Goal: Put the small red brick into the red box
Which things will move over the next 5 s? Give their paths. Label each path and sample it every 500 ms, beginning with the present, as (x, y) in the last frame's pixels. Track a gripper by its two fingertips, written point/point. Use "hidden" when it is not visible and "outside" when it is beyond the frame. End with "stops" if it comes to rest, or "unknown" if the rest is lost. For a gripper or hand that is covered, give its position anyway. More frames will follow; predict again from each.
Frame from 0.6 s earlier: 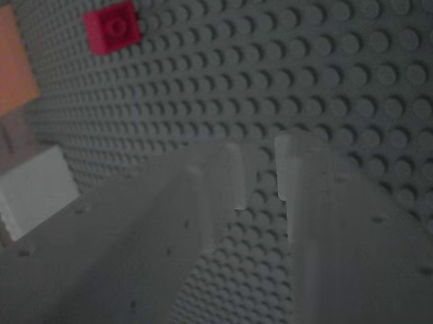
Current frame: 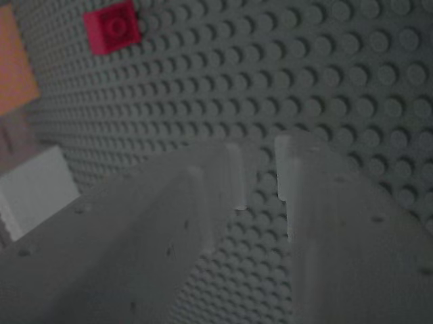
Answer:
small red brick: (112, 28) (132, 38) (152, 48) (172, 59) (169, 116) (181, 147) (212, 142) (232, 156) (252, 169) (258, 167) (262, 166)
gripper: (256, 161)/(277, 159) (256, 161)/(277, 159) (256, 161)/(277, 159) (256, 161)/(277, 159) (161, 160)/(277, 159) (112, 159)/(277, 159) (129, 158)/(277, 159) (149, 158)/(277, 159) (169, 158)/(277, 159) (203, 159)/(277, 159) (224, 159)/(277, 159)

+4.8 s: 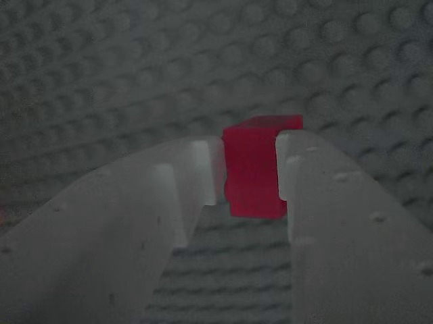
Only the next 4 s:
gripper: (224, 159)/(277, 159) (224, 159)/(277, 159) (224, 159)/(277, 159) (224, 159)/(277, 159) (162, 158)/(277, 159) (198, 159)/(277, 159) (234, 160)/(277, 159) (255, 161)/(277, 159) (255, 161)/(277, 159)

